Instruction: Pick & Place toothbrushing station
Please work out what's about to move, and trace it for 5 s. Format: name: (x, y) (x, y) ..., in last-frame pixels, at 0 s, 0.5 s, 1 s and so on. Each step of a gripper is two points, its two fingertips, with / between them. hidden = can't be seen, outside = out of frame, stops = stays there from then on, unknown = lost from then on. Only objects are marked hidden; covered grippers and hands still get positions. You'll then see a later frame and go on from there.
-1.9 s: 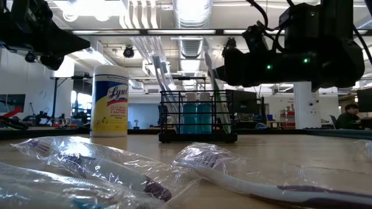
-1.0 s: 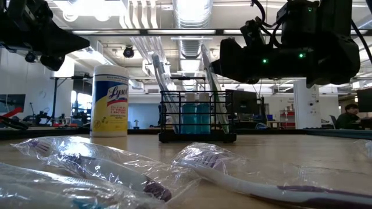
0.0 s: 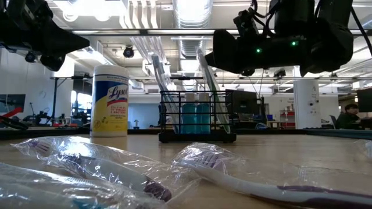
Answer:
robot's left gripper: (87, 46)/(87, 45) (86, 48)/(86, 47) (86, 48)/(86, 47) (86, 49)/(85, 48) (84, 48)/(84, 47) (80, 48)/(80, 48) (80, 43)/(80, 43) (78, 36)/(78, 35) (77, 36)/(76, 34) (77, 42)/(76, 41) (77, 44)/(77, 43)
robot's right gripper: (201, 60)/(203, 61) (212, 64)/(212, 64) (212, 78)/(213, 78) (211, 75)/(214, 76) (216, 55)/(222, 58) (267, 0)/(265, 5) (277, 16)/(277, 16) outside outside (222, 19)/(222, 19) (140, 55)/(140, 55)

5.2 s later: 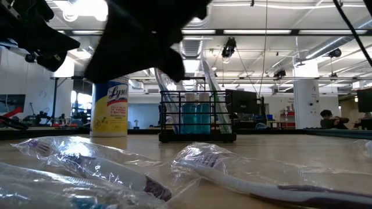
wrapped purple toothbrush: (100, 168) (102, 166) (104, 164) (115, 142) (140, 91) (164, 39) (177, 16) (174, 36) (171, 56) (168, 76) (167, 91)
wrapped purple toothbrush: (276, 183) (277, 183) (277, 183) (288, 181) (314, 176) (340, 170) (356, 167) stops
robot's left gripper: (77, 47)/(76, 47) (76, 51)/(76, 51) (76, 51)/(76, 51) (77, 51)/(76, 51) (77, 52)/(76, 51) (76, 53)/(76, 53) (77, 54)/(77, 53) (78, 55)/(78, 54) (77, 64)/(77, 63) (78, 62)/(78, 61) (79, 61)/(78, 60)
robot's right gripper: (91, 70)/(94, 72) (42, 114)/(72, 126) (48, 149)/(76, 155) (68, 149)/(69, 149) outside outside outside (169, 14)/(169, 14) (167, 20)/(167, 20) (164, 52)/(164, 52) (164, 70)/(164, 70)

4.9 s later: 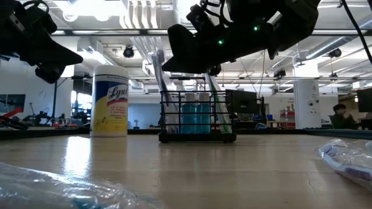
wrapped purple toothbrush: (167, 91) (169, 92) (170, 80) (173, 90) (171, 92) stops
wrapped purple toothbrush: (356, 167) (356, 167) (356, 167) (356, 167) (356, 167) (356, 167) (356, 167) (356, 167) (350, 166) (340, 166) (343, 159)
robot's right gripper: (163, 67)/(163, 67) (166, 75)/(166, 75) (170, 62)/(170, 62) (177, 71)/(178, 71) (178, 63)/(186, 68) outside/(213, 12) (298, 33)/(302, 46) (351, 104)/(360, 114) (332, 142)/(344, 146) (291, 140)/(300, 143) (295, 164)/(299, 164)

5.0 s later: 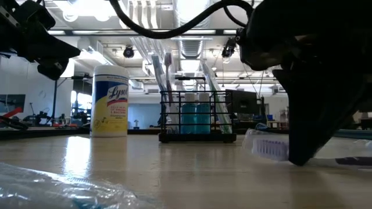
wrapped green toothbrush: (217, 95) (217, 95) (217, 95) (217, 95) (217, 95) (217, 95) (219, 98) (223, 101) stops
wrapped purple toothbrush: (343, 159) (250, 55) (189, 8) (173, 28) (169, 53) (166, 76) (166, 89) stops
robot's left gripper: (76, 55)/(76, 54) (76, 55)/(76, 54) (79, 59)/(79, 59) (68, 37)/(68, 37) (71, 17)/(70, 16) (73, 19)/(72, 18) stops
robot's right gripper: (295, 164)/(299, 164) (195, 25)/(195, 25) outside outside (166, 19)/(166, 19) (162, 49)/(162, 49) (161, 70)/(161, 70) (161, 78)/(161, 78) (165, 61)/(167, 61) (180, 33)/(182, 36) outside

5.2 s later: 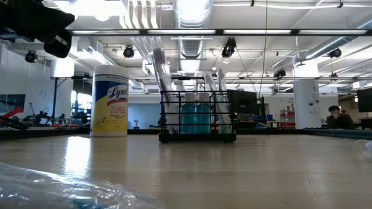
robot's left gripper: (73, 22)/(72, 21) (72, 17)/(71, 16) (76, 27)/(75, 26) (75, 28)/(75, 27) (67, 33)/(67, 33) (57, 29)/(57, 29) (68, 19)/(67, 19) (72, 19)/(72, 19) (72, 36)/(71, 36) stops
robot's right gripper: outside outside outside/(271, 0) outside outside (299, 1)/(298, 3) (281, 0)/(279, 2) outside outside (307, 13)/(305, 15) (327, 23)/(325, 25)

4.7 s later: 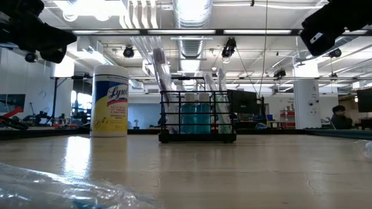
wrapped orange toothbrush: (370, 149) (370, 149) (370, 149) (370, 149) (370, 149) (370, 149) (370, 150) (368, 143) (352, 95) (297, 19) (251, 2)
robot's left gripper: (73, 38)/(72, 37) (73, 38)/(72, 37) (73, 39)/(71, 38) (72, 40)/(71, 39) (72, 40)/(71, 39) (72, 40)/(71, 39) (72, 40)/(71, 39) (72, 40)/(71, 39) (72, 41)/(71, 40) (72, 45)/(71, 44) (73, 44)/(72, 43)
robot's right gripper: (307, 20)/(305, 22) (351, 28)/(349, 30) outside outside outside outside outside outside (363, 105)/(361, 105) (246, 10)/(246, 12) outside

